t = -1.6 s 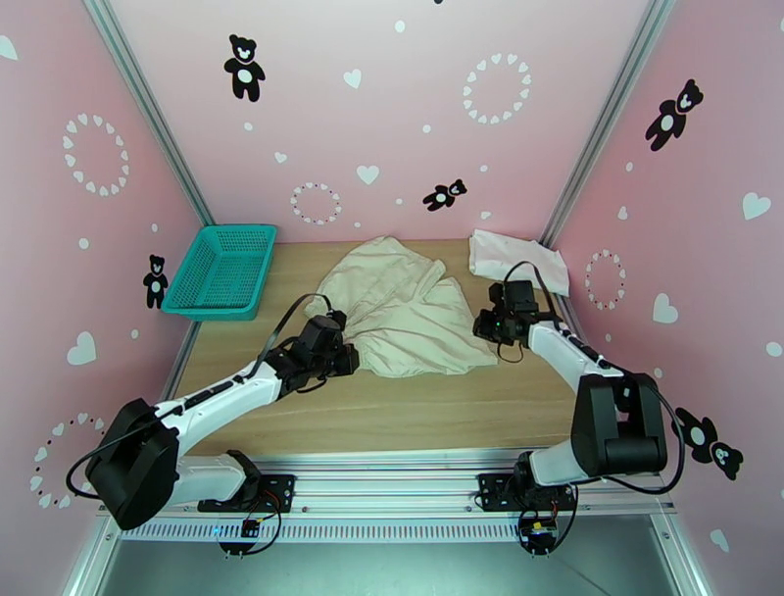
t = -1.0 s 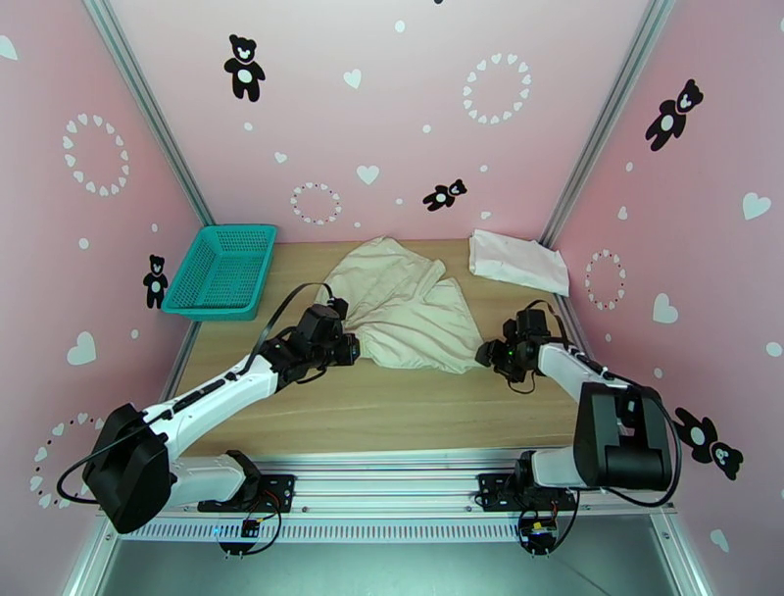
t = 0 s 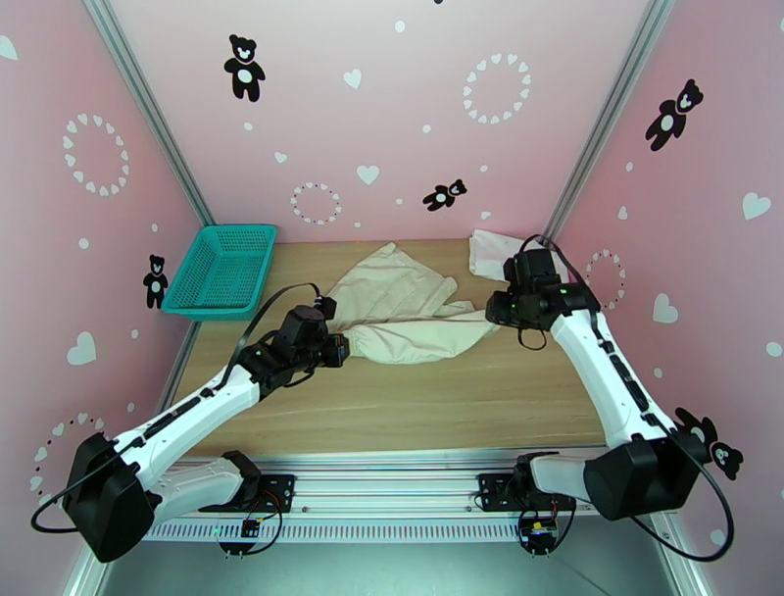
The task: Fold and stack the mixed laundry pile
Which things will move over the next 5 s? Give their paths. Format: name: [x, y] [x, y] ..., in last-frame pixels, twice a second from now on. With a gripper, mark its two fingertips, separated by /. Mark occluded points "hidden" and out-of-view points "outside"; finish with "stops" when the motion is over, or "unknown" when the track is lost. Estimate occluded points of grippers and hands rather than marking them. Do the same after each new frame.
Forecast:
beige shorts: [398, 313] [398, 322] [398, 332] [398, 336] [399, 338] [402, 345] stops
left gripper: [332, 336]/[336, 340] [335, 360]/[338, 364] [338, 383]/[341, 389] [339, 395]/[342, 400] [333, 386]/[337, 391] [324, 369]/[328, 389] [326, 338]/[336, 365] [330, 338]/[342, 363] [334, 350]/[341, 363] [336, 351]/[340, 356] [336, 345]/[342, 354]
right gripper: [492, 316]/[492, 311] [494, 345]/[492, 334] [495, 374]/[492, 356] [496, 384]/[495, 373] [506, 372]/[506, 367] [502, 380]/[502, 359] [480, 379]/[480, 352] stops

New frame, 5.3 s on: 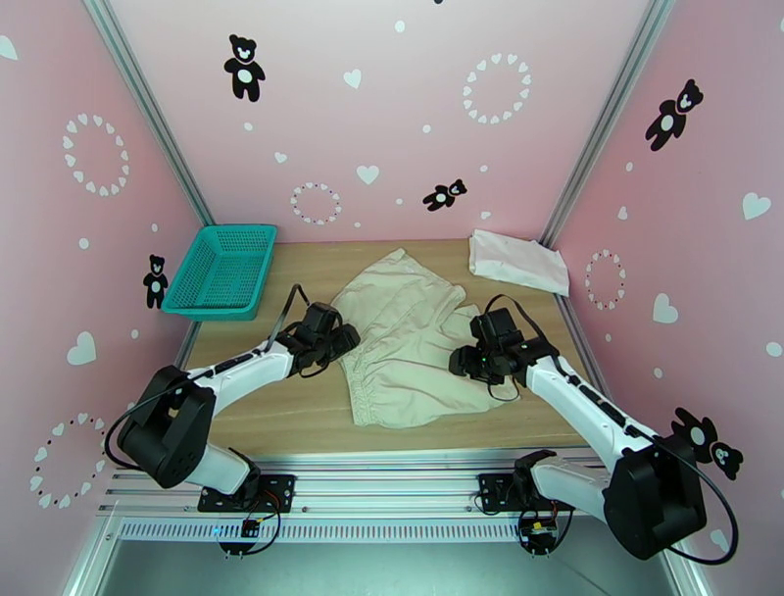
beige shorts: [408, 346] [408, 346] [408, 346] [412, 343] [416, 340] [418, 338] [418, 338] [418, 338] [419, 337] stops
left gripper: [334, 342]/[343, 357] [333, 331]/[349, 358] [333, 331]/[349, 357] [339, 332]/[350, 349] [348, 340]/[352, 345] [346, 335]/[352, 344] [340, 325]/[350, 346] [340, 318]/[352, 345] [346, 317]/[355, 336] [345, 325]/[349, 334] [331, 330]/[336, 350]
right gripper: [474, 379]/[474, 352] [474, 380]/[474, 353] [474, 381]/[474, 354] [474, 383]/[474, 356] [474, 383]/[474, 356] [474, 383]/[474, 356] [474, 384]/[474, 357] [473, 386]/[473, 359] [473, 386]/[473, 359] [478, 387]/[478, 360] [493, 389]/[493, 363]

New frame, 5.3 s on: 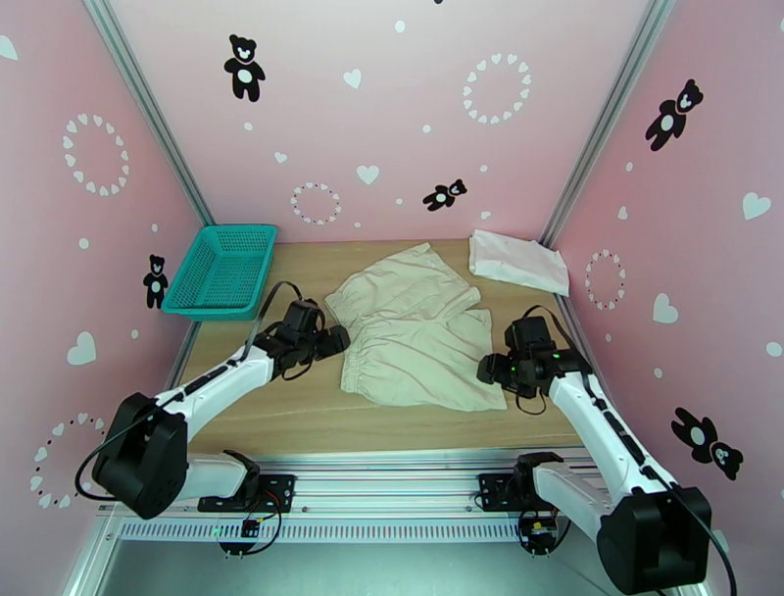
beige shorts: [413, 331] [413, 331] [408, 310] [405, 325] [403, 336] [403, 334] [403, 336] [400, 323] [397, 307] [393, 307] [391, 309]
left gripper: [323, 334]/[328, 359] [337, 375]/[344, 396] [347, 351]/[350, 356] [334, 368]/[339, 384] [325, 384]/[331, 408] [333, 388]/[337, 397] [331, 380]/[334, 385] [325, 343]/[328, 348] [315, 318]/[318, 323] [307, 312]/[315, 323] [306, 306]/[315, 325]
right gripper: [501, 390]/[501, 364] [491, 405]/[491, 381] [489, 331]/[489, 326] [494, 371]/[494, 354] [494, 408]/[494, 383] [485, 402]/[485, 393] [496, 387]/[496, 382] [492, 325]/[492, 320] [447, 253]/[447, 248] [429, 253]/[428, 243] [430, 257]/[429, 241]

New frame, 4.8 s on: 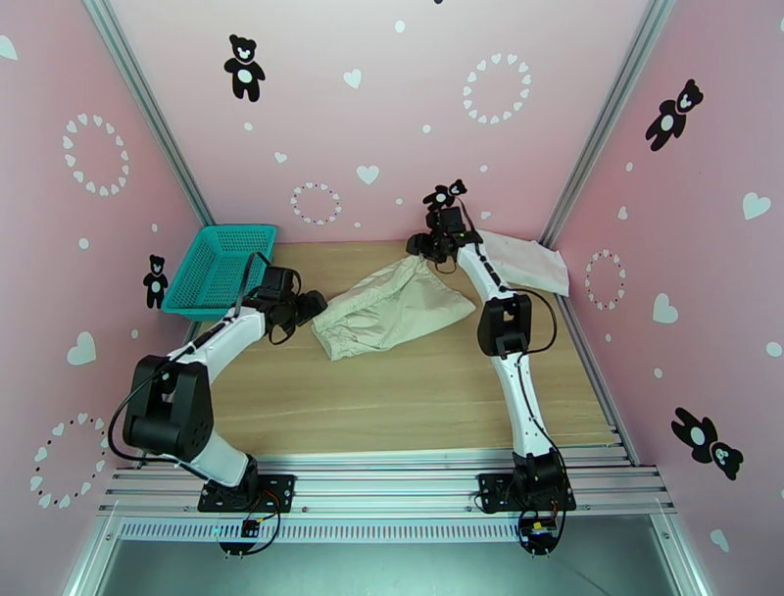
beige shorts: [391, 309] [391, 309] [391, 309] [391, 309] [391, 309] [391, 309] [392, 308] [397, 303] [392, 317] [381, 332] [374, 336]
left gripper: [303, 310]/[314, 326] [311, 300]/[317, 323] [319, 300]/[321, 321] [312, 294]/[313, 312] [289, 279]/[292, 296] [292, 323]/[304, 347] [305, 331]/[319, 356] [323, 332]/[329, 341] [319, 331]/[323, 336] [306, 322]/[310, 327] [305, 308]/[309, 313]
right gripper: [424, 264]/[423, 249] [439, 247]/[437, 229] [423, 282]/[422, 266] [411, 283]/[410, 269] [408, 275]/[408, 263] [419, 279]/[419, 264] [421, 294]/[421, 279] [421, 301]/[421, 286] [406, 307]/[406, 293] [373, 331]/[372, 316] [382, 342]/[381, 327]

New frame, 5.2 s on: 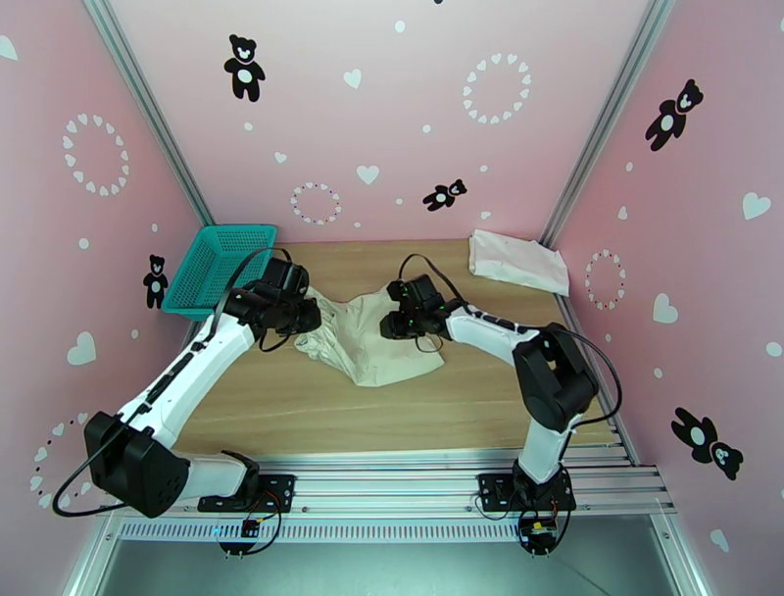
beige shorts: [372, 336] [381, 338] [387, 340] [390, 340] [391, 340] [391, 340] [391, 340] [391, 340] [389, 338] [413, 307] [457, 268]
left gripper: [309, 303]/[312, 308] [347, 308]/[351, 313] [383, 314]/[386, 318] [401, 313]/[402, 321] [393, 306]/[392, 324] [364, 316]/[367, 338] [344, 329]/[352, 351] stops
right gripper: [399, 341]/[398, 325] [418, 349]/[416, 334] [433, 356]/[432, 342] [445, 357]/[444, 342] [446, 351]/[445, 331] [431, 343]/[426, 321] [422, 340]/[412, 319] [421, 343]/[411, 323] [414, 340]/[410, 329] [426, 303]/[425, 298] [458, 257]/[456, 252]

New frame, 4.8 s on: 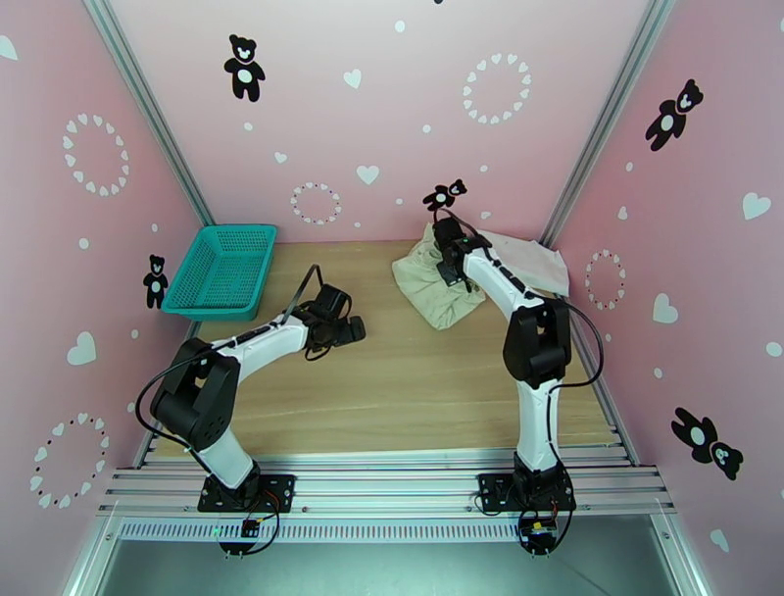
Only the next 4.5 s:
beige shorts: [440, 278] [484, 253] [496, 259] [510, 262] [525, 262] [534, 263] stops
left gripper: [343, 323]/[352, 346] [342, 327]/[350, 351] [345, 327]/[352, 351] [346, 327]/[353, 351] [346, 327]/[354, 351] [347, 327]/[355, 350] [349, 325]/[356, 349] [336, 317]/[346, 338] [297, 316]/[312, 330] [247, 324]/[266, 329]
right gripper: [442, 269]/[441, 264] [480, 240]/[479, 235] [505, 251]/[504, 246] [523, 259]/[521, 254] [539, 265]/[538, 260] [542, 270]/[543, 261] [535, 261]/[546, 254] [527, 294]/[546, 293] [514, 318]/[535, 318] [502, 315]/[523, 315]

